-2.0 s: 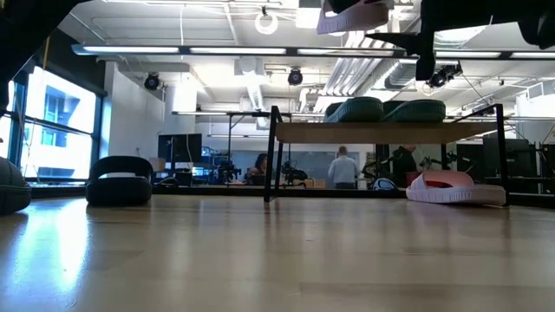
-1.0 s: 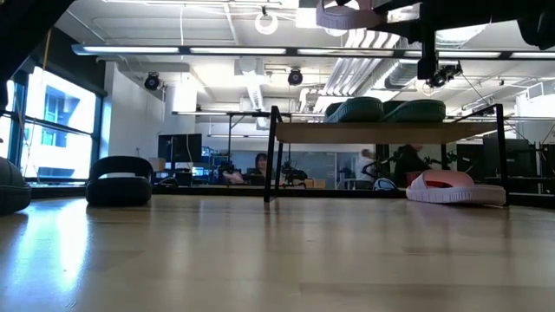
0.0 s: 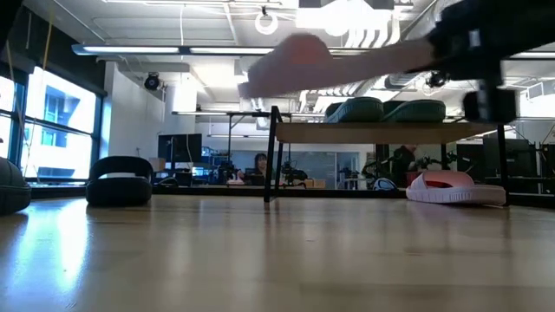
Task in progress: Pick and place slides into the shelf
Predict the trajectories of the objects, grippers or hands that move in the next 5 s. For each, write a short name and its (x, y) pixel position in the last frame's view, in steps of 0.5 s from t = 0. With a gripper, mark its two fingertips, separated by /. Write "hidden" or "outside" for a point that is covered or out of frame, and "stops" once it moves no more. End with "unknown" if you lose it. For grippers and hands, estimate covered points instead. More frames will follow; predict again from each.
pink slide sandal: (331, 67) (357, 107) (383, 147) (400, 172) (404, 177) (408, 179) (394, 176) (387, 174) (381, 172) (378, 169) (373, 162)
robot's left gripper: outside outside outside outside outside outside outside (346, 15)/(336, 19) (380, 112)/(380, 113) (380, 117)/(377, 137) (379, 124)/(378, 148)
robot's right gripper: (404, 58)/(405, 63) (460, 113)/(462, 117) (431, 145)/(432, 148) (420, 165)/(422, 167) (425, 176)/(427, 178) (432, 181)/(434, 182) (409, 167)/(410, 169) (404, 163)/(405, 165) (403, 157)/(405, 159) (400, 151)/(401, 153) (393, 143)/(394, 145)

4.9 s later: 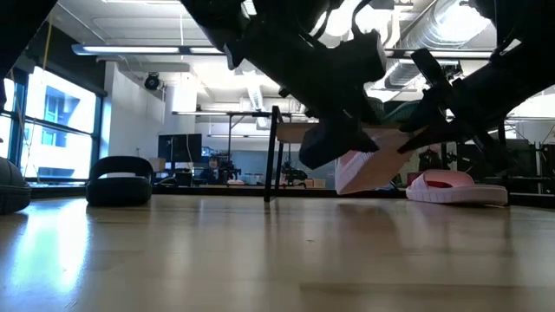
pink slide sandal: (373, 162) (371, 159) (368, 156) (368, 155) (362, 163) (369, 167) (403, 178) (404, 172) (406, 183) stops
robot's left gripper: (378, 127)/(376, 152) (385, 126)/(384, 145) (383, 125)/(382, 144) (381, 134)/(381, 137) (374, 144)/(373, 147) (376, 149)/(376, 151) (398, 161)/(397, 163) (408, 161)/(408, 163) (416, 170)/(416, 172) (415, 178)/(414, 180) (420, 183)/(419, 185)
robot's right gripper: (393, 143)/(395, 145) (390, 141)/(391, 143) (385, 134)/(386, 136) (385, 134)/(387, 138) (394, 129)/(403, 145) (422, 55)/(425, 67) (434, 19)/(434, 19) outside outside stops

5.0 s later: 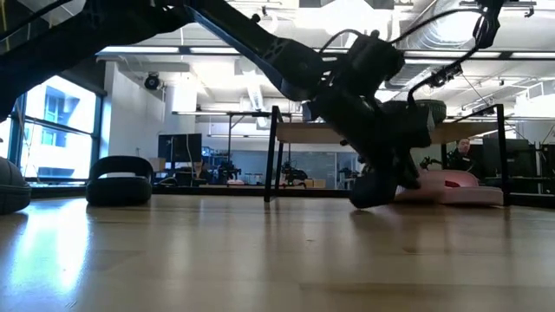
robot's left gripper: (420, 183)/(419, 185) (422, 178)/(422, 181) (421, 174)/(419, 190) (422, 173)/(421, 196) (419, 171)/(414, 191) (430, 192)/(430, 196) (424, 207)/(424, 209) (430, 194)/(430, 194) (430, 196)/(431, 196) (447, 189)/(447, 190) (444, 132)/(445, 132)

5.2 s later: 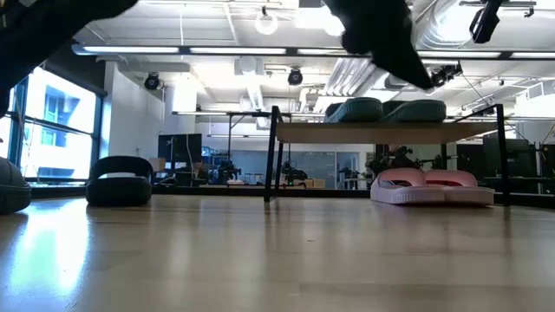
robot's left gripper: (428, 93)/(428, 93) outside outside outside (176, 60)/(176, 60) (143, 125)/(143, 125) (130, 129)/(130, 129) (19, 82)/(19, 82) outside outside outside

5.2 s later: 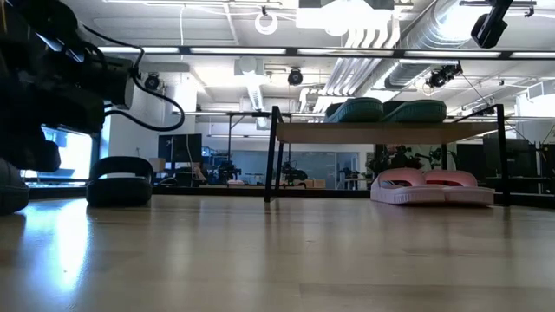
black slide sandal: (3, 187) (3, 187) (3, 187) (3, 187) (3, 185) (43, 186) (141, 131) (261, 47) (274, 45) (279, 41) (282, 38)
robot's left gripper: outside outside outside outside outside outside (176, 63)/(176, 62) (243, 7)/(243, 7) (250, 9)/(250, 9) (251, 1)/(251, 1) outside
robot's right gripper: outside outside outside outside outside outside outside (424, 24)/(424, 24) (398, 46)/(400, 73) (371, 47)/(375, 77) (356, 48)/(359, 78)

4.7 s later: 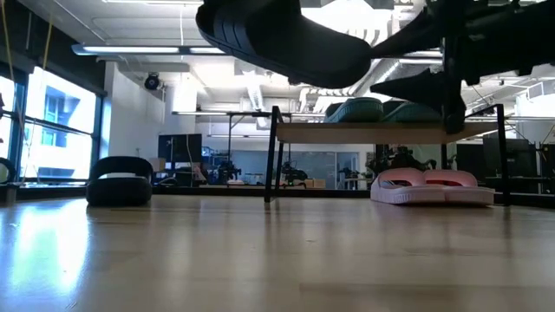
black slide sandal: (281, 38) (282, 38) (292, 49) (304, 62) (318, 81) (339, 125) (348, 150) (340, 153) (333, 156) (327, 157) (326, 155)
robot's left gripper: outside outside (255, 5)/(255, 5) outside (257, 1)/outside (259, 4)/outside (259, 3)/outside (258, 1)/outside (257, 77)/(244, 77) (311, 117)/(298, 131) (331, 123)/(323, 143)
robot's right gripper: (364, 57)/(369, 87) (349, 50)/(352, 80) (335, 55)/(337, 68) (346, 64)/(346, 70) (391, 113)/(392, 119) (415, 150)/(417, 156) (388, 147)/(390, 153) (364, 153)/(365, 158) (354, 156)/(356, 160) (347, 150)/(348, 155) (344, 147)/(345, 152)

